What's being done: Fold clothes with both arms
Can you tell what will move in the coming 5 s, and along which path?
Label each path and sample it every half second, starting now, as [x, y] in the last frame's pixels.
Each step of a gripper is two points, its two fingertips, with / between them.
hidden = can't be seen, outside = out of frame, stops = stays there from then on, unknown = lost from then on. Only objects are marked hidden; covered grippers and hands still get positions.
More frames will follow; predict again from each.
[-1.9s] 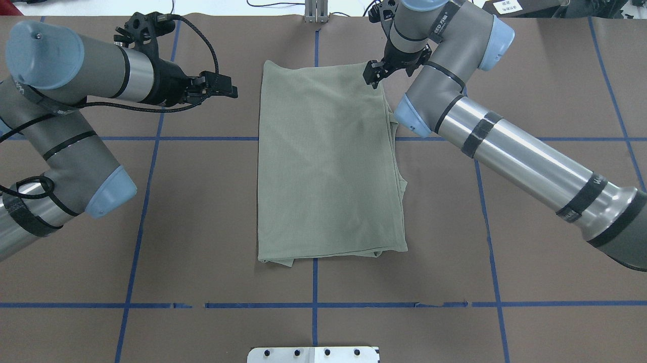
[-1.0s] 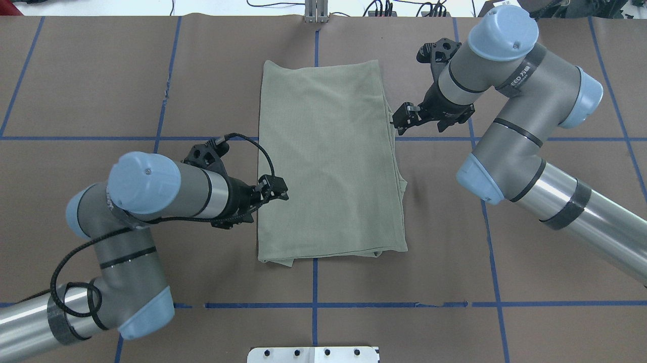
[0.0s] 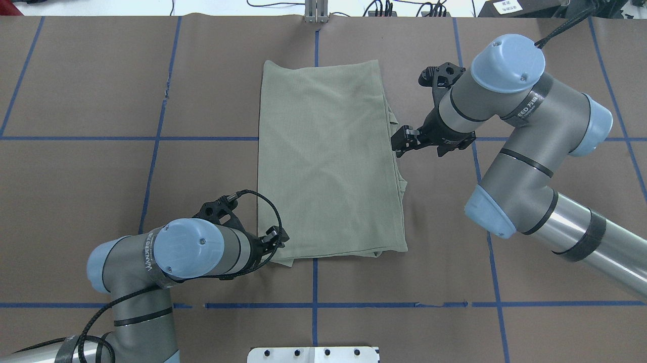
robot's left gripper: [252, 265]/[282, 244] [254, 259]/[280, 242] [257, 258]/[281, 241] [261, 257]/[281, 242] [267, 253]/[277, 246] [272, 253]/[274, 251] [275, 254]/[276, 253] stops
robot's right gripper: [399, 154]/[436, 153] [398, 157]/[436, 156] [397, 157]/[435, 156] [398, 158]/[435, 156] [398, 158]/[436, 157] [397, 159]/[435, 158] [375, 182]/[414, 188] [362, 221]/[399, 235] [363, 235]/[397, 256] [364, 242]/[397, 263] [365, 243]/[397, 263]

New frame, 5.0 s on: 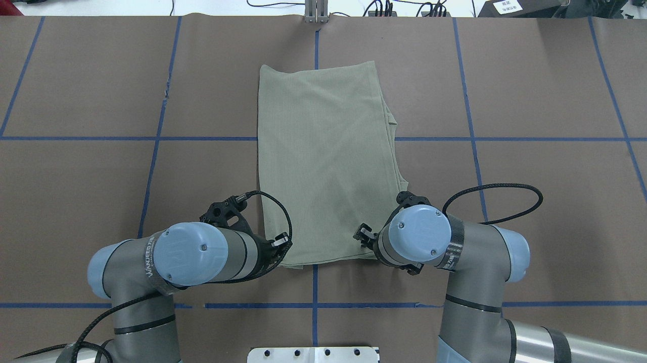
olive green garment: [328, 165] [327, 169] [326, 173] [325, 176] [317, 213] [312, 203] [315, 190] [315, 183] [315, 177] [314, 171] [313, 169]
robot's left gripper: [278, 257]/[280, 255] [277, 257]/[279, 256] [277, 256]/[278, 255] [283, 271]/[285, 270] [275, 313]/[277, 312] [266, 308]/[268, 306] [253, 225]/[255, 224] [256, 183]/[258, 182] [256, 159]/[258, 158] [248, 127]/[255, 123] [209, 105]/[240, 90]
robot's right gripper: [365, 243]/[397, 263] [370, 248]/[385, 257] [370, 251]/[371, 252] [368, 251]/[369, 252] [375, 282]/[376, 283] [365, 259]/[367, 260] [361, 191]/[362, 192] [352, 150]/[353, 151] [348, 139]/[349, 139] [341, 122]/[350, 129] [336, 95]/[363, 119]

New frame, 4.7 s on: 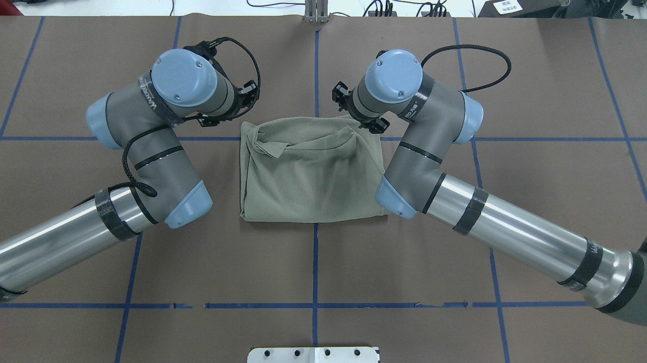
robot's left gripper: [233, 116]/[248, 107] [196, 100]/[231, 85] [134, 79]/[173, 71] [113, 77]/[152, 70] [111, 78]/[150, 72] [107, 75]/[146, 67] [82, 58]/[123, 53] [18, 39]/[61, 42] outside outside outside
robot's right gripper: [343, 110]/[359, 124] [327, 97]/[356, 121] [302, 148]/[338, 159] [292, 161]/[328, 162] [298, 135]/[332, 134] [306, 111]/[340, 110] [300, 99]/[336, 97] [380, 79]/[418, 76] [517, 77]/[554, 71] [617, 115]/outside [646, 133]/outside

